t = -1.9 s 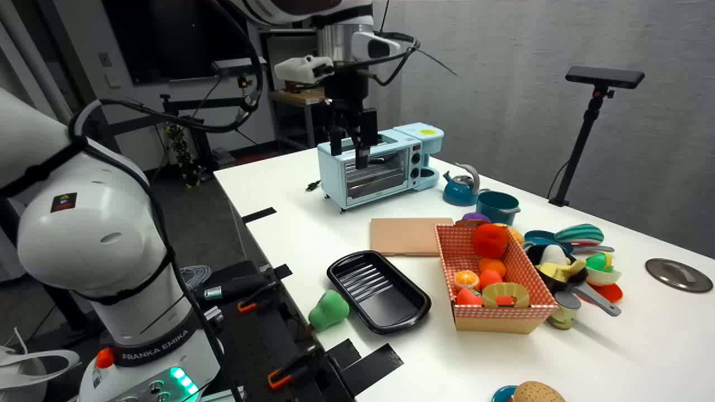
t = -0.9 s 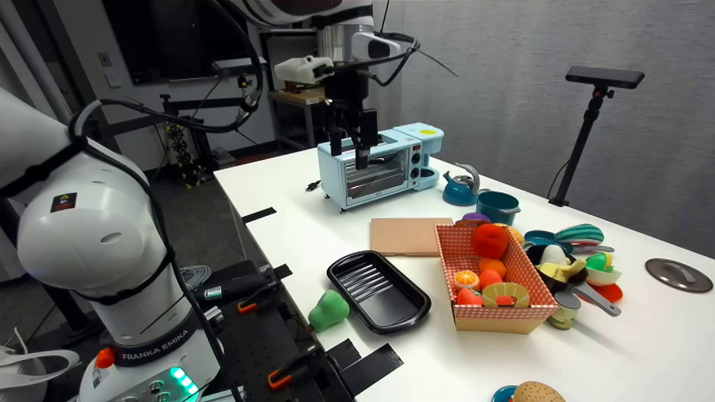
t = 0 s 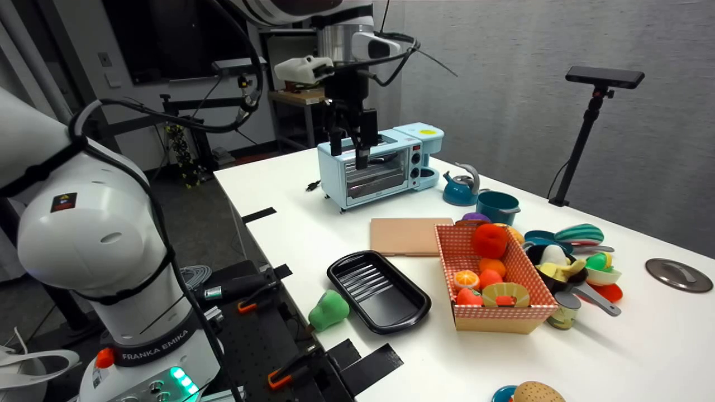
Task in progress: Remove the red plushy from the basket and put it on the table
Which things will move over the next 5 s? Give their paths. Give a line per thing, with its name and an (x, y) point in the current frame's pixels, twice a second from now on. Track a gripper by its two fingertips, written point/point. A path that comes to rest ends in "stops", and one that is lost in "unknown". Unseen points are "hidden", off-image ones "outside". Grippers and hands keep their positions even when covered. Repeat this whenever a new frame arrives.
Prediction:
gripper: (362, 168)/(339, 156) (362, 168)/(339, 156) (362, 173)/(339, 161) (376, 178)/(353, 167) (406, 178)/(381, 166) (435, 174)/(411, 158) (461, 176)/(436, 159) (482, 186)/(456, 167) (488, 197)/(460, 176) (492, 220)/(465, 196) (499, 226)/(472, 203)

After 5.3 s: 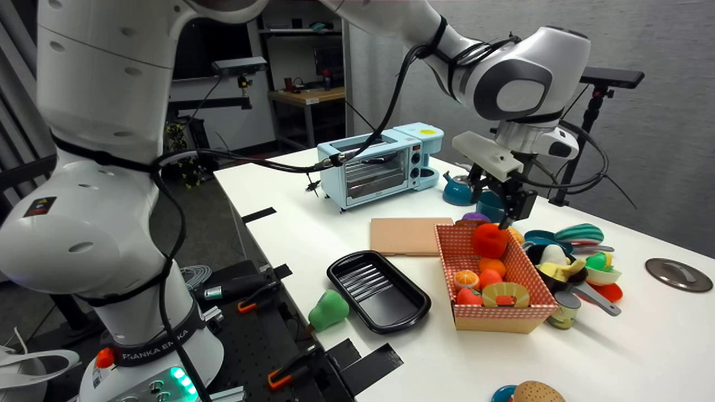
red plush tomato: (489, 240) (489, 240) (489, 240) (489, 240) (489, 240) (488, 239) (488, 239) (489, 239) (481, 234) (459, 220) (423, 217)
red checkered basket: (494, 279) (494, 279) (494, 279) (494, 279) (493, 278) (493, 276) (492, 276) (492, 275) (492, 272) (490, 266) (480, 268)
toy orange: (492, 268) (492, 268) (492, 268) (492, 268) (491, 267) (490, 266) (490, 266) (490, 265) (489, 262) (486, 259) (475, 257)
toy orange half: (466, 280) (466, 280) (466, 280) (466, 280) (465, 279) (465, 278) (465, 278) (465, 278) (465, 276) (464, 272) (451, 267)
yellow pineapple ring: (505, 297) (505, 297) (505, 297) (505, 297) (505, 296) (504, 295) (504, 295) (504, 294) (507, 288) (512, 277) (504, 282)
gripper: (502, 229)/(475, 206) (503, 238)/(476, 214) (502, 244)/(476, 219) (506, 253)/(481, 226) (500, 250)/(475, 225) (498, 247)/(474, 223) (504, 247)/(479, 223) (501, 247)/(485, 230) (492, 238)/(485, 231) (466, 222)/(460, 217) (421, 216)/(415, 212)

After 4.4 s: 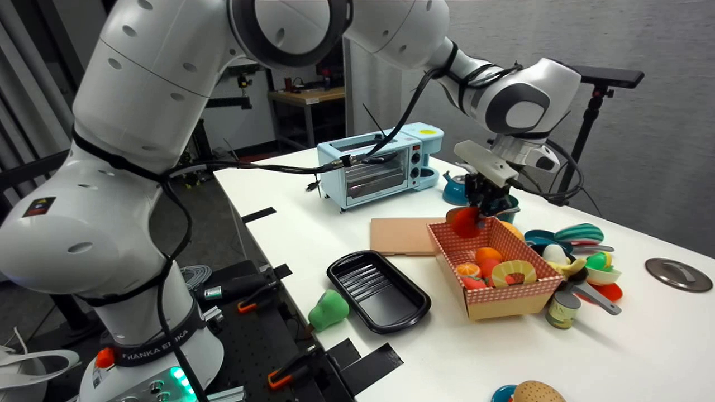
red plush tomato: (466, 221) (430, 218) (395, 215) (362, 212) (356, 212) (323, 206) (283, 189) (259, 191) (257, 195) stops
red checkered basket: (492, 266) (482, 268) (473, 270) (464, 271) stops
toy orange: (488, 259) (478, 258) (467, 256) (457, 255) stops
toy orange half: (467, 272) (453, 268) (440, 263) (427, 259) stops
red-orange toy fruit: (490, 270) (481, 272) (471, 273) (462, 275) (464, 281) stops
toy strawberry: (474, 287) (468, 290) (463, 293) (457, 296) (446, 295) stops
yellow pineapple ring: (514, 276) (506, 281) (498, 286) (490, 290) stops
gripper: (474, 224)/(468, 219) (430, 216)/(425, 212) (387, 216)/(382, 213) (368, 212)/(362, 209) (372, 214)/(355, 203) (374, 216)/(351, 201) (368, 218)/(345, 202) stops

